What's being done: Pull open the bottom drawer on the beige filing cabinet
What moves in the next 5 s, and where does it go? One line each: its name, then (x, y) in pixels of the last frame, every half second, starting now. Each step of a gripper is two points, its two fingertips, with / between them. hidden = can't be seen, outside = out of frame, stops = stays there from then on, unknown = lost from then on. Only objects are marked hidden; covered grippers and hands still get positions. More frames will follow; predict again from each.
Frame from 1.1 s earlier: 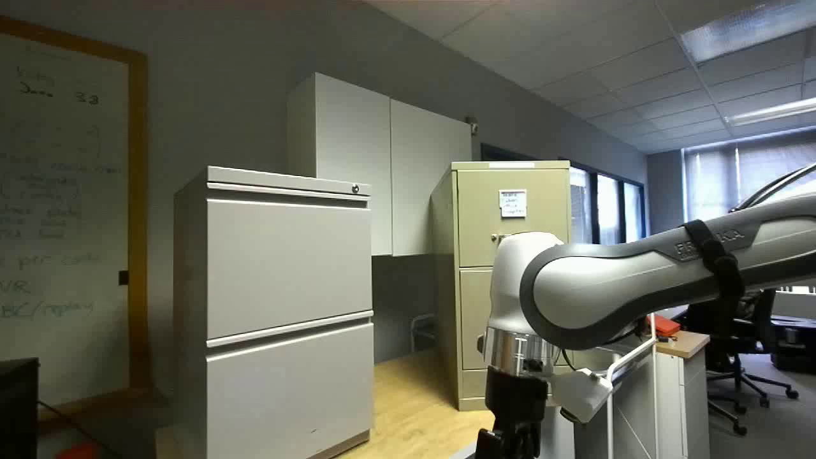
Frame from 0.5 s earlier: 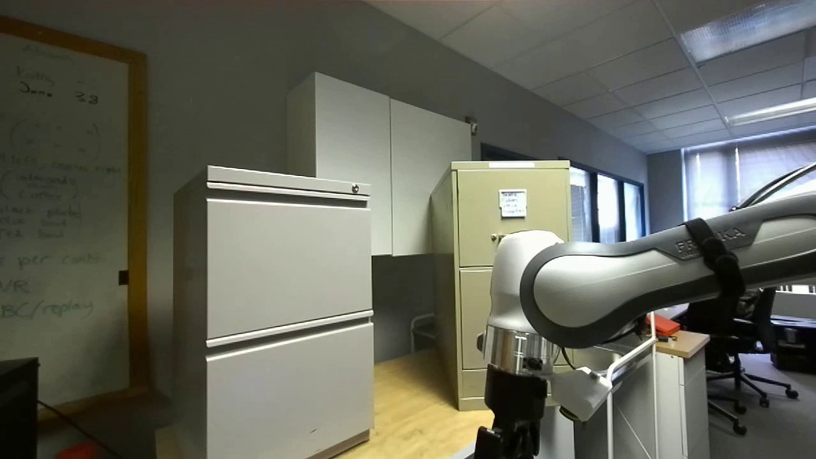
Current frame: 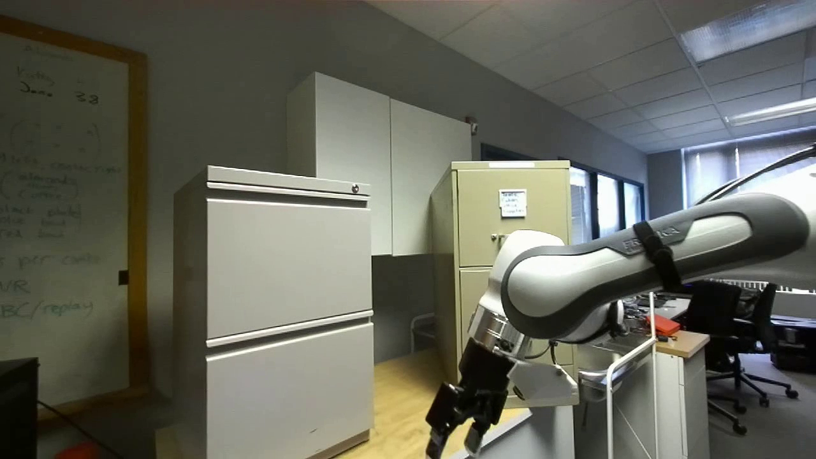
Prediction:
gripper: (471, 448)/(437, 457) (446, 401)/(414, 388) (475, 374)/(451, 349) (508, 370)/(488, 343) (503, 381)/(482, 354) (504, 375)/(485, 349) (530, 351)/(513, 325) (544, 348)/(529, 322) (545, 350)/(530, 326) (537, 353)/(522, 330) (525, 351)/(518, 340)

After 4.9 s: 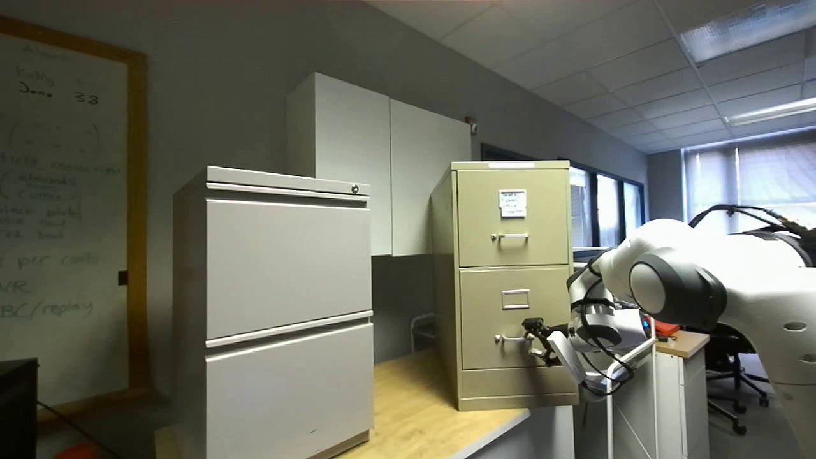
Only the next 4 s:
beige file drawer with metal handle: (515, 317) (515, 317) (516, 319) (521, 324) (530, 331) (537, 338) (541, 342) stops
gripper: (528, 354)/(519, 339) (519, 344)/(518, 343) (519, 346)/(517, 344) (523, 353)/(521, 350) (532, 365)/(529, 362) (541, 378)/(538, 375) (545, 382)/(543, 379) (560, 391)/(546, 376) (576, 373)/(548, 343)

